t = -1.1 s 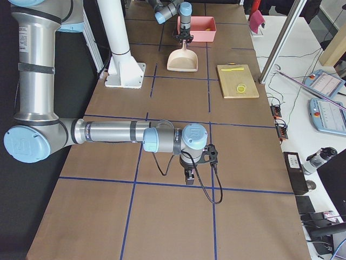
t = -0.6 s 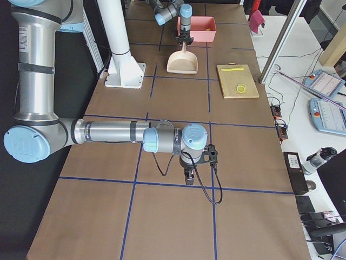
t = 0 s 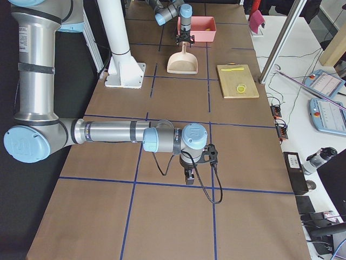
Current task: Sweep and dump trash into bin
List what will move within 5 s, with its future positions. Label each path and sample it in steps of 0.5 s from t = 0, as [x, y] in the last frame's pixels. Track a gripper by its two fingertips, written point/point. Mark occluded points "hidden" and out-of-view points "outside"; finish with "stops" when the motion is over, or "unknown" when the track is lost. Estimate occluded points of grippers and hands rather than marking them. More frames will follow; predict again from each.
robot's left gripper: [190, 48]/[179, 47] [192, 39]/[181, 39] [199, 18]/[189, 22] [204, 9]/[198, 15] outside/[199, 4] outside outside/[188, 0] stops
robot's right gripper: [185, 161]/[188, 180] [186, 161]/[188, 180] [187, 159]/[190, 178] [189, 154]/[192, 173] [188, 155]/[191, 174] [188, 156]/[190, 174] [188, 155]/[190, 174] [187, 157]/[189, 175] [186, 161]/[187, 180] [184, 169]/[183, 188] [184, 169]/[184, 189]

